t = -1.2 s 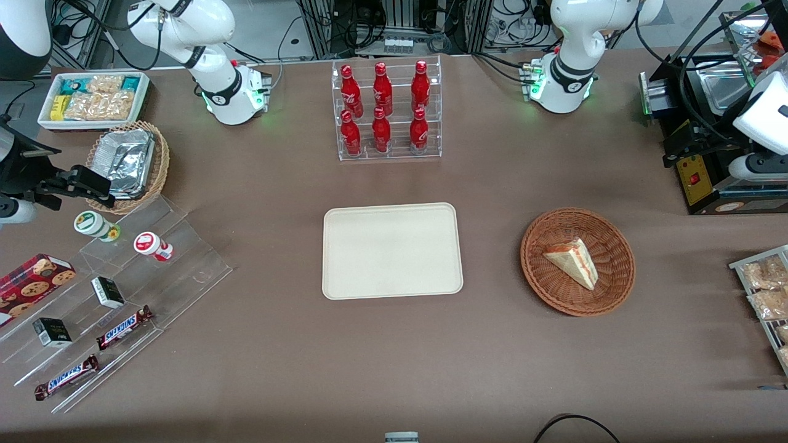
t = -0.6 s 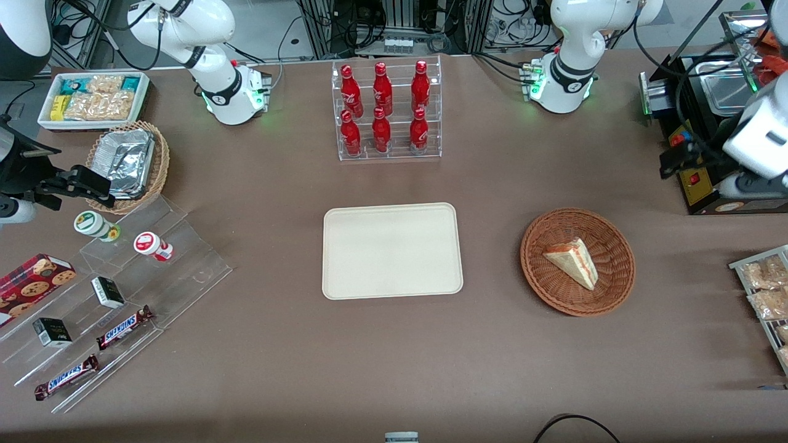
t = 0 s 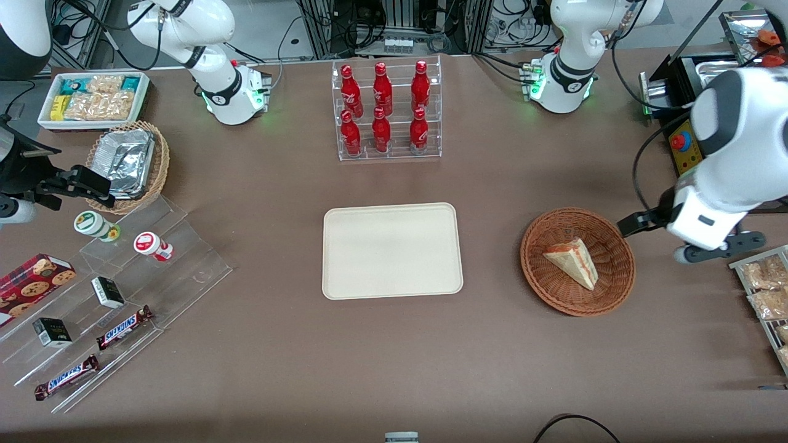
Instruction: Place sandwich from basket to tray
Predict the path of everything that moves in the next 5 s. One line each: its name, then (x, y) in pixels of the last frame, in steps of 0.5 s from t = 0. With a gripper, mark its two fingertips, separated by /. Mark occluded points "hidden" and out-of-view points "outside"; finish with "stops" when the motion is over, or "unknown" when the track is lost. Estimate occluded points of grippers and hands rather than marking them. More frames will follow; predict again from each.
triangular sandwich: (573, 262) (573, 262) (573, 262) (573, 262) (573, 262) (573, 262) (570, 262) (555, 256) (509, 247) (452, 240) (410, 237)
gripper: (623, 233)/(665, 222) (601, 255)/(630, 234) (587, 258)/(611, 235) (575, 262)/(597, 239) (569, 265)/(590, 242) (566, 265)/(585, 244) (569, 260)/(574, 255) (561, 249)/(565, 246) (509, 234)/(515, 231) (443, 222)/(449, 220) (403, 223)/(409, 222)

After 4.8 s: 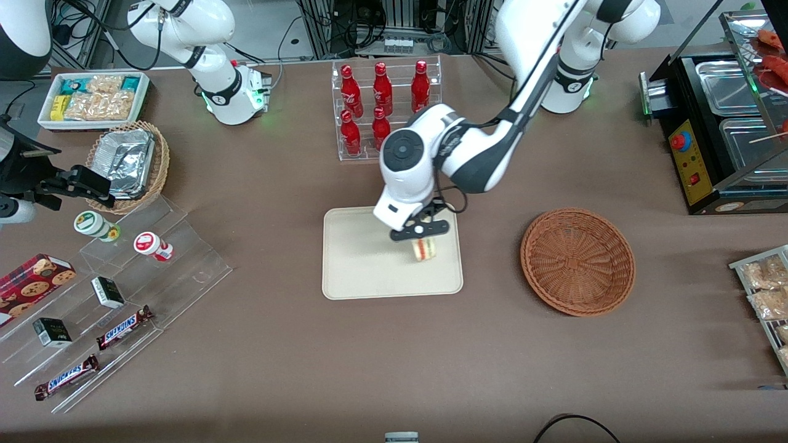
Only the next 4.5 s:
triangular sandwich: (421, 236) (400, 237) stops
gripper: (414, 221)/(420, 220) (397, 225)/(402, 224) (391, 225)/(396, 224) (385, 227)/(401, 226) (377, 218)/(411, 215) (419, 207)/(458, 200) (508, 207)/(553, 199) (609, 199)/(657, 194) (664, 187)/(714, 183) (668, 182)/(720, 179)

